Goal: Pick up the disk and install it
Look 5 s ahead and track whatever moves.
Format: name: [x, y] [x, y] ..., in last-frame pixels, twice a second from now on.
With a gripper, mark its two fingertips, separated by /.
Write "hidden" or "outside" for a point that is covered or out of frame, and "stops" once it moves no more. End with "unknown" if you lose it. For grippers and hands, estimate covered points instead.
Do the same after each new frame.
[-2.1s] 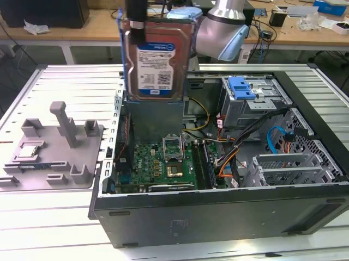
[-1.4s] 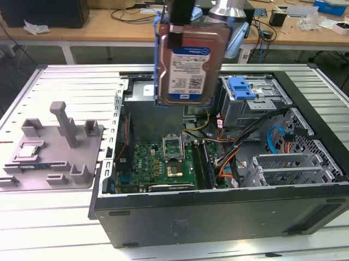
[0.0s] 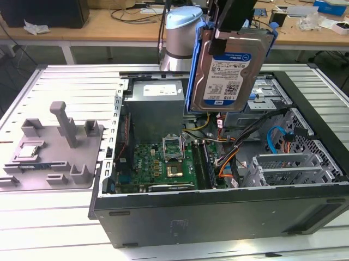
hard disk in blue caddy: [229, 70] [230, 70] [230, 71] [230, 71] [231, 71] [233, 73] [236, 76] [243, 81] [250, 86] [258, 91] [265, 96]
gripper: [214, 48]/[217, 56] [214, 48]/[218, 56] [215, 48]/[219, 56] [215, 48]/[219, 56] [215, 48]/[219, 57] [217, 51]/[221, 60] [220, 53]/[224, 62] [224, 55]/[229, 65] [236, 63]/[241, 74] [245, 69]/[251, 79] [247, 72]/[254, 83]

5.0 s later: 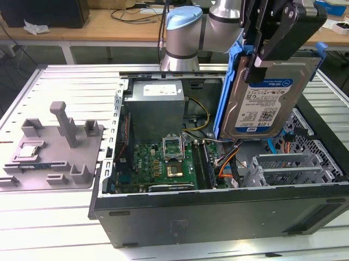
hard disk in blue caddy: [265, 96] [265, 96] [265, 95] [271, 97] [280, 99] [292, 102] [305, 106] [309, 107] [313, 108] [316, 109] [320, 109]
gripper: [247, 72]/[254, 83] [247, 72]/[254, 83] [247, 71]/[253, 83] [248, 72]/[255, 84] [262, 75]/[269, 87] [275, 78]/[283, 91] [293, 82]/[302, 94] [304, 84]/[314, 97] [308, 85]/[318, 98] stops

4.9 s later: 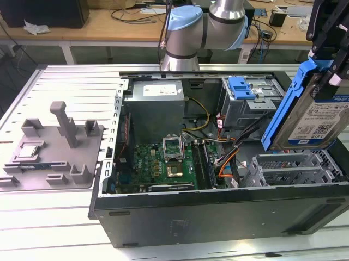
hard disk in blue caddy: [320, 109] [320, 110] [321, 111] [321, 111] [322, 112] [322, 113] [321, 115] [320, 117] [319, 118] [319, 119] [318, 121]
gripper: [308, 85]/[318, 98] [309, 85]/[319, 98] [310, 85]/[320, 98] [311, 86]/[321, 99] [310, 88]/[320, 101] [309, 91]/[319, 104] [308, 92]/[318, 106] [307, 94]/[317, 107] [307, 95]/[316, 108] [306, 96]/[316, 110] [305, 98]/[315, 111]

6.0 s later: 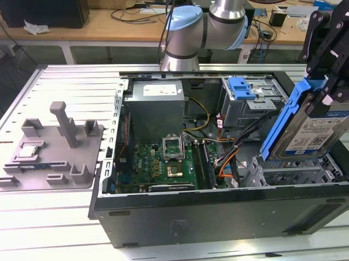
hard disk in blue caddy: [316, 123] [315, 125] [313, 128] [312, 129] [312, 131] [311, 132] [311, 132] [310, 135] [309, 136] [308, 137] [307, 139]
gripper: [303, 101]/[313, 114] [302, 103]/[312, 116] [300, 106]/[309, 120] [299, 108]/[308, 121] [299, 109]/[307, 122] [298, 111]/[307, 124] [298, 112]/[307, 125] [298, 113]/[306, 126] [296, 114]/[305, 128] [295, 116]/[304, 129] [294, 119]/[302, 132]

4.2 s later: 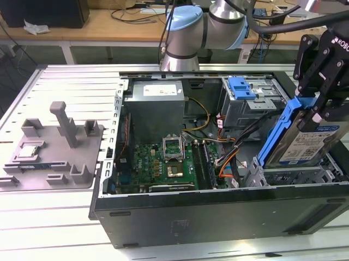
hard disk in blue caddy: [308, 136] [308, 138] [306, 140] [305, 142] [303, 144] [302, 147] [295, 156] [277, 176] stops
gripper: [296, 115]/[305, 128] [295, 117]/[303, 130] [293, 120]/[301, 133] [292, 122]/[300, 135] [290, 125]/[298, 138] [288, 128]/[296, 141] [288, 129]/[295, 142] [286, 125]/[298, 145] stops

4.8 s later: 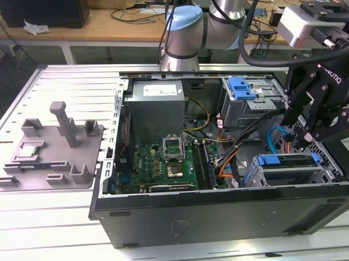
gripper: [286, 126]/[298, 145] [286, 126]/[298, 145] [283, 121]/[295, 140] [279, 115]/[291, 131] [280, 113]/[292, 126] [287, 111]/[301, 122] [291, 109]/[305, 120] [299, 106]/[313, 116] [305, 106]/[315, 114] [304, 108]/[312, 115] [303, 107]/[310, 114]

